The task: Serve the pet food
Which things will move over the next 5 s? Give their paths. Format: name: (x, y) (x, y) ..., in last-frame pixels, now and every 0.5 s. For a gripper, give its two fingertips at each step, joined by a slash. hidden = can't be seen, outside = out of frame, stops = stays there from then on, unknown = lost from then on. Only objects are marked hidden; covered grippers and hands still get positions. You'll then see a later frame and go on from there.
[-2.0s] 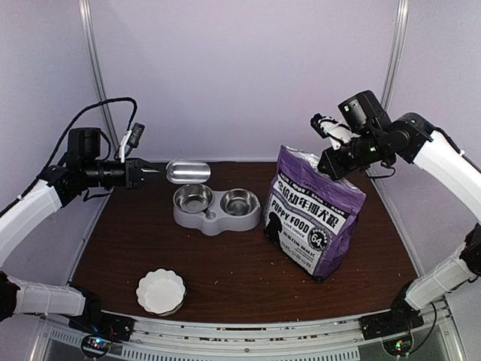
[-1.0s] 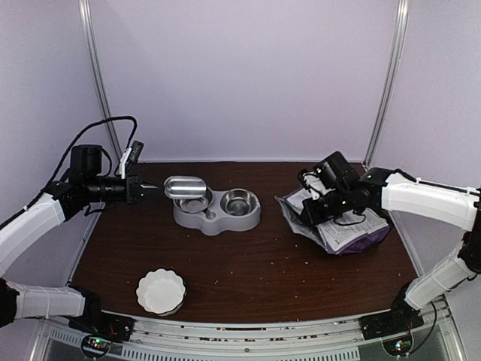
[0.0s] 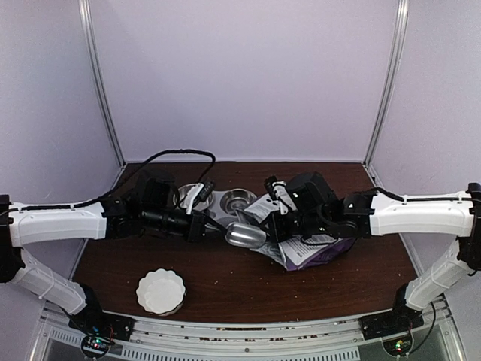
purple puppy food bag: (298, 232) (294, 234) (290, 236) (287, 237) (286, 234) (286, 231) (288, 232) (290, 232) (299, 233) (306, 237) (304, 239)
robot's left gripper: (223, 230)/(225, 231) (246, 227)/(248, 228) (241, 230)/(244, 231) (232, 235)/(235, 236) (232, 238)/(235, 238) (246, 231)/(249, 230) (266, 229)/(268, 229) (278, 226)/(280, 226) (275, 217)/(277, 217) stops
robot's right gripper: (261, 227)/(261, 227) (266, 214)/(267, 214) (265, 210)/(266, 209) (291, 189)/(318, 185) (324, 218)/(347, 222) (317, 233)/(328, 236) (312, 237)/(321, 240) (312, 238)/(321, 241) (319, 228)/(337, 232) (327, 192)/(348, 194) (277, 204)/(297, 199)

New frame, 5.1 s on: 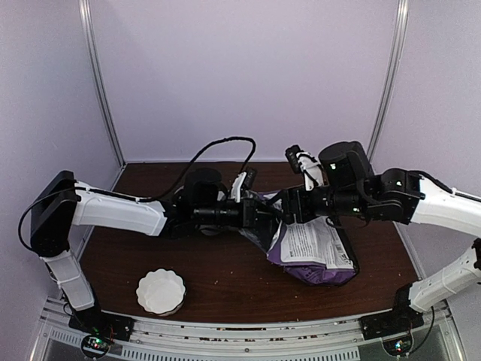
purple puppy food bag: (304, 240) (310, 235) (318, 229) stops
metal scoop: hidden hidden (278, 204) (272, 196) (256, 187) (212, 176) (178, 182) (174, 189) (168, 185) (163, 180) (161, 177)
robot's left gripper: (274, 214)/(276, 214) (268, 211)/(270, 211) (260, 203)/(262, 203) (253, 197)/(254, 197) (240, 188)/(241, 187) (194, 176)/(195, 175) (163, 185)/(164, 183) (159, 189)/(161, 188) (157, 184)/(159, 183) (153, 179)/(155, 179) (155, 180)/(157, 180)
robot's right gripper: (268, 204)/(289, 199) (292, 195)/(292, 195) (312, 187)/(312, 187) (317, 185)/(317, 185) stops

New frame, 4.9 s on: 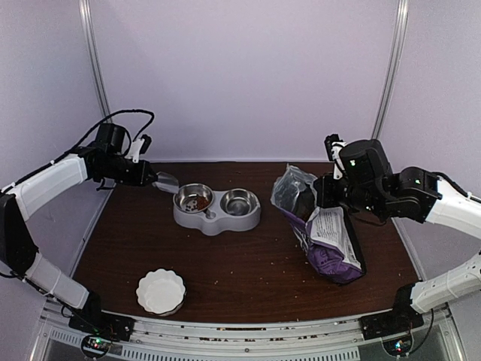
purple puppy food bag: (319, 226) (319, 226) (315, 229) (306, 237) (301, 242) (292, 243) (287, 245) (287, 244) (291, 241) stops
metal scoop: (162, 180) (158, 168) (177, 166) (221, 212) (241, 221) hidden hidden hidden hidden hidden hidden
robot's left gripper: (155, 179)/(157, 179) (151, 170)/(154, 170) (164, 159)/(166, 160) (206, 207)/(208, 208) (230, 221)/(232, 221) (237, 235)/(239, 236) (239, 238)/(241, 239) (254, 244)/(256, 244) (273, 240)/(275, 241) (286, 234)/(288, 234) (283, 230)/(285, 231)
robot's right gripper: (316, 183)/(316, 183) (315, 184)/(315, 184) (302, 187)/(303, 187) (276, 202)/(276, 202) (265, 209)/(266, 209) (292, 194)/(317, 192) (329, 237)/(345, 239) (322, 246)/(326, 247) (318, 249)/(321, 249) stops

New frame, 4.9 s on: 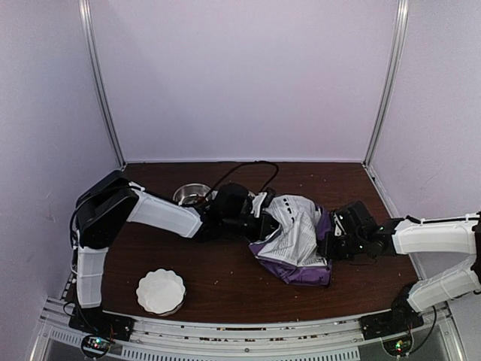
purple puppy food bag: (292, 240) (293, 238) (291, 240) (291, 241) (292, 241) (292, 242) (292, 242) (305, 238) (322, 233) stops
metal scoop: hidden hidden hidden hidden hidden hidden hidden (272, 210) (270, 205) (269, 202) (260, 193)
robot's left gripper: (284, 232)/(286, 232) (279, 215)/(281, 215) (267, 218)/(268, 218) (264, 217)/(265, 217) (264, 217)/(266, 217) (263, 219)/(265, 219) (263, 219)/(264, 219) (259, 213)/(261, 213) (251, 204)/(252, 203) (250, 202)/(251, 201) (240, 193)/(241, 191)
robot's right gripper: (318, 251)/(318, 251) (320, 251)/(320, 251) (322, 251)/(322, 251) (322, 231)/(338, 233) (300, 200)/(320, 198) (266, 216)/(287, 209) (255, 220)/(273, 213) (279, 205)/(280, 205) (309, 197)/(309, 197) stops

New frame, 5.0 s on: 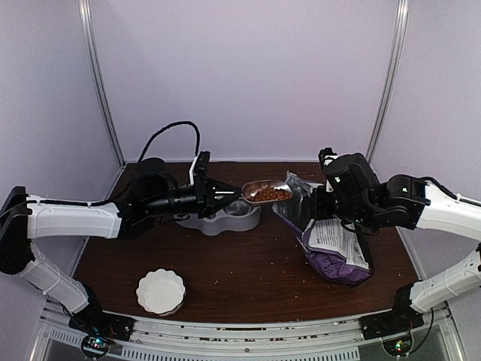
purple puppy food bag: (324, 231) (324, 230) (324, 230) (324, 230) (324, 230) (324, 230) (323, 230) (322, 230) (322, 230) (319, 230) (304, 232)
metal scoop: (259, 193) (222, 181) (179, 183) (169, 190) (169, 190) (169, 187) (167, 183) (166, 183) (168, 183) (179, 175) (215, 201)
robot's left gripper: (239, 192)/(240, 190) (204, 184)/(205, 182) (165, 187)/(165, 185) (156, 192)/(157, 190) (157, 190)/(159, 188) (158, 186)/(159, 185) (156, 180)/(158, 179) (161, 181)/(163, 181) (157, 176)/(160, 177) (166, 173)/(168, 174) (198, 198)/(199, 199)
robot's right gripper: (313, 196)/(313, 196) (314, 196)/(315, 196) (314, 196)/(314, 196) (314, 196)/(314, 196) (314, 196)/(314, 196) (314, 196)/(314, 196) (312, 197)/(312, 197) (310, 198)/(310, 198) (310, 198)/(310, 198) (303, 196)/(303, 196) (281, 200)/(281, 200)

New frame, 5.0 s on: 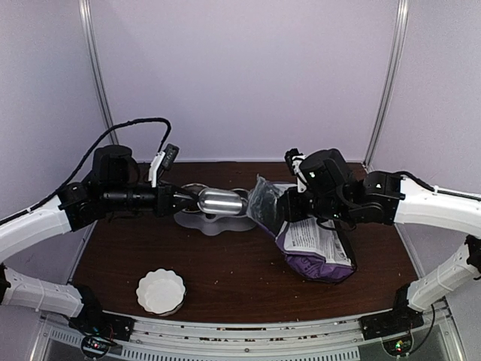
purple puppy food bag: (304, 232) (302, 235) (292, 241) (288, 243) (287, 243) (286, 243) (289, 243) (293, 242) (293, 238) (296, 238) (299, 244)
metal scoop: (213, 201) (240, 204) hidden hidden hidden hidden hidden hidden hidden hidden hidden
robot's left gripper: (196, 197)/(197, 198) (223, 201)/(225, 202) (243, 228)/(245, 229) (245, 239)/(247, 240) (243, 241)/(245, 242) (249, 246)/(252, 247) (280, 239)/(282, 240) (288, 237)/(290, 237) (290, 227)/(292, 228) (287, 212)/(289, 212) (287, 213)/(289, 214)
robot's right gripper: (281, 200)/(282, 200) (275, 203)/(275, 203) (269, 202)/(277, 200) (310, 199)/(334, 199) (327, 232)/(342, 235) (320, 248)/(323, 249) (314, 255)/(315, 256) (314, 256)/(314, 256) (313, 256)/(317, 257) (318, 232)/(335, 233) (303, 208)/(321, 207)

